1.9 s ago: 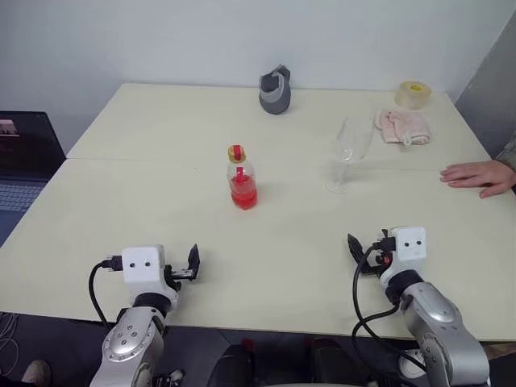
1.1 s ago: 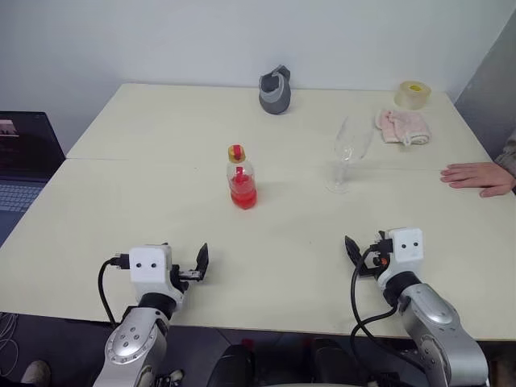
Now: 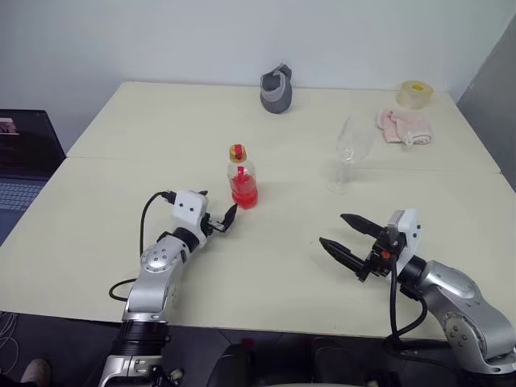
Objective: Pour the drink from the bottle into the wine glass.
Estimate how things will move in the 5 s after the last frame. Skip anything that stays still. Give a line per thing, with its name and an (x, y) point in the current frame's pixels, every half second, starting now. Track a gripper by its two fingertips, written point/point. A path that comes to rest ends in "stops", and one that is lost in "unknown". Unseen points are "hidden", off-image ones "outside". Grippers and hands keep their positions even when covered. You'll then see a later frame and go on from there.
plastic bottle of red drink: (242, 181) (243, 180) (243, 180) (242, 180) (231, 184) (238, 190) (250, 185) (254, 182) (237, 199) (238, 210) (240, 191)
yellow bottle cap with red tape: (238, 152) (238, 152) (238, 152) (235, 151) (224, 155) (233, 160) (248, 154) (253, 151) (231, 164) (232, 176) (232, 159)
clear wine glass: (352, 152) (352, 152) (352, 152) (352, 152) (347, 150) (354, 151) (348, 149) (343, 148) stops
left gripper: (207, 191)/(237, 203) (219, 184)/(248, 195) (230, 177)/(260, 188) (236, 169)/(261, 176) (226, 171)/(249, 178) (234, 179)/(257, 191) (245, 175)/(269, 188) (249, 172)/(275, 184) (241, 184)/(265, 201) (245, 197)/(268, 215) (242, 178)/(266, 193)
right gripper: (319, 238)/(340, 214) (319, 238)/(341, 215) (319, 237)/(342, 216) (318, 236)/(343, 215) (306, 217)/(330, 195) (248, 183)/(272, 158) (231, 161)/(251, 142) (232, 150)/(246, 138) (214, 168)/(216, 153) (210, 183)/(207, 147) (227, 160)/(243, 126)

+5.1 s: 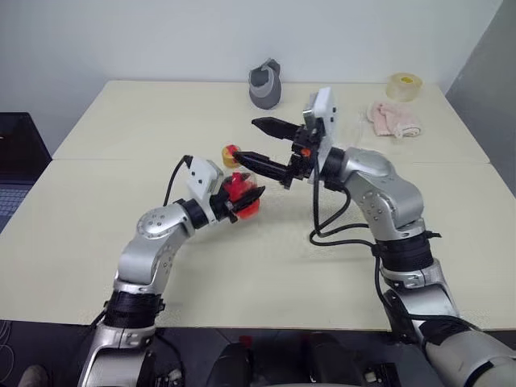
plastic bottle of red drink: (239, 186) (249, 184) (259, 182) (235, 206) (247, 215) (230, 200) (245, 187) (246, 189) (239, 189) (244, 184) (254, 180)
yellow bottle cap with red tape: (231, 155) (242, 153) (253, 151) (226, 170) (237, 177) (222, 165) (239, 155) (243, 158) (238, 156) (242, 150) (250, 145)
left gripper: (240, 173)/(265, 186) (248, 173)/(273, 186) (255, 173)/(280, 185) (241, 193)/(265, 210) (252, 202)/(277, 220) (232, 187)/(258, 202) (242, 177)/(267, 191) (244, 180)/(269, 193) (237, 180)/(262, 193) (243, 174)/(268, 187) (253, 170)/(278, 183)
right gripper: (231, 154)/(252, 121) (229, 150)/(243, 128) (226, 147)/(235, 135) (197, 179)/(196, 162) (204, 188)/(198, 143) (246, 169)/(256, 134) (221, 160)/(241, 129) (230, 153)/(252, 124) (252, 158)/(270, 128) (244, 160)/(261, 129) (228, 151)/(248, 121)

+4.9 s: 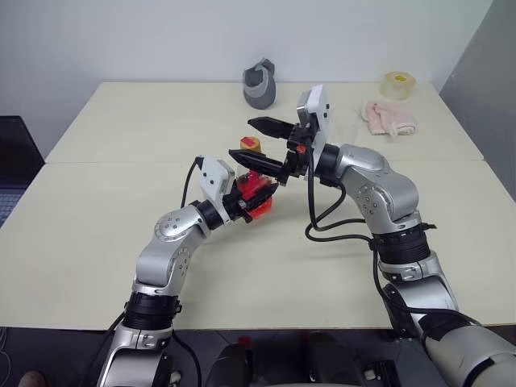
plastic bottle of red drink: (254, 181) (254, 179) (251, 179) (243, 182) (243, 182) (252, 185) (252, 187) (249, 187) (249, 188) (249, 189) (249, 202)
yellow bottle cap with red tape: (250, 146) (250, 143) (247, 144) (239, 149) (239, 149) (248, 151) (249, 153) (245, 153) (246, 153) (246, 152) (244, 144)
left gripper: (252, 170)/(278, 183) (253, 168)/(279, 181) (250, 169)/(275, 181) (242, 171)/(267, 184) (241, 171)/(267, 184) (250, 174)/(275, 187) (250, 177)/(275, 190) (247, 177)/(272, 190) (247, 178)/(273, 191) (247, 178)/(272, 191) (248, 192)/(273, 206)
right gripper: (228, 151)/(248, 121) (228, 151)/(248, 121) (232, 152)/(251, 122) (263, 163)/(280, 135) (251, 161)/(268, 131) (226, 153)/(246, 123) (235, 154)/(254, 122) (252, 162)/(269, 131) (232, 164)/(249, 133) (226, 157)/(236, 139) (226, 151)/(230, 136)

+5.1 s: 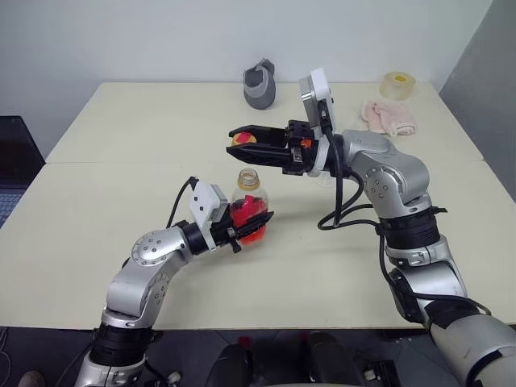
plastic bottle of red drink: (249, 207) (254, 205) (260, 202) (253, 204) (227, 194) (192, 168) (185, 159) (189, 165) (187, 167) (190, 166) (193, 165)
yellow bottle cap with red tape: (244, 142) (297, 179) (351, 217) (352, 216) (352, 216) hidden hidden hidden hidden hidden (349, 215)
left gripper: (249, 197)/(274, 212) (254, 194)/(279, 209) (260, 191)/(285, 206) (253, 192)/(278, 207) (224, 183)/(251, 195) (185, 161)/(214, 166) (176, 153)/(204, 156) (179, 165)/(209, 169) (170, 186)/(205, 191) (181, 201)/(212, 210) (216, 209)/(243, 228)
right gripper: (226, 149)/(228, 134) (283, 181)/(292, 172) (341, 212)/(356, 210) (340, 209)/(364, 206) (318, 211)/(346, 195) (272, 209)/(292, 182) (246, 197)/(268, 170) (247, 189)/(269, 163) (252, 190)/(275, 164) (272, 191)/(296, 170) (303, 180)/(334, 168)

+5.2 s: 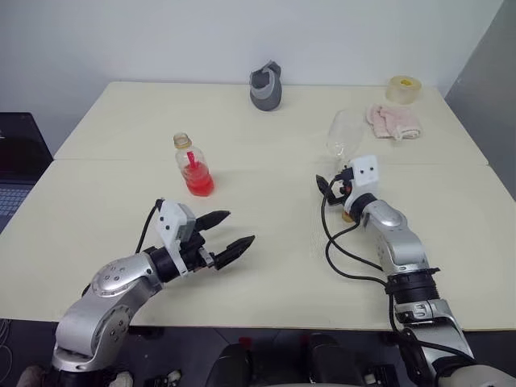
clear wine glass: (341, 147) (340, 147) (342, 146) (333, 144) (287, 145) (273, 168) (273, 169) (275, 169) (279, 169) stops
left gripper: (231, 212)/(256, 235) (232, 205)/(257, 229) (233, 203)/(258, 227) (226, 208)/(251, 230) (193, 231)/(224, 248) (179, 242)/(213, 257) (181, 233)/(215, 249) (177, 223)/(210, 236) (167, 205)/(201, 214) (172, 183)/(205, 193) (183, 172)/(215, 180)
right gripper: (316, 175)/(349, 168) (314, 170)/(346, 163) (321, 165)/(342, 160) (320, 162)/(327, 160) (271, 165)/(278, 162) (264, 186)/(271, 183) (264, 194)/(279, 183) (268, 206)/(290, 186) (281, 221)/(300, 195) (284, 228)/(302, 199) (280, 226)/(299, 196)

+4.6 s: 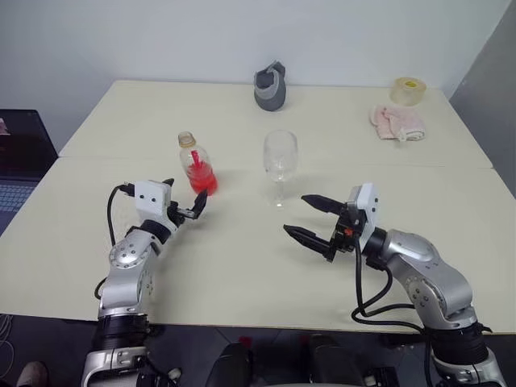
plastic bottle of red drink: (197, 164) (198, 164) (198, 164) (199, 164) (197, 167) (193, 152) (204, 136) (220, 121) (232, 113) (238, 117) (245, 116)
left gripper: (174, 178)/(206, 189) (185, 170)/(217, 178) (189, 164)/(222, 170) (189, 156)/(222, 160) (189, 157)/(215, 160) (186, 144)/(212, 150) (200, 126)/(220, 139) (217, 108)/(231, 128) (232, 98)/(240, 124) (240, 101)/(244, 129) (247, 99)/(248, 128)
right gripper: (283, 226)/(301, 197) (280, 226)/(298, 196) (280, 224)/(298, 195) (279, 222)/(298, 193) (278, 220)/(297, 192) (279, 205)/(301, 178) (276, 187)/(301, 162) (272, 169)/(299, 147) (270, 158)/(298, 137) stops

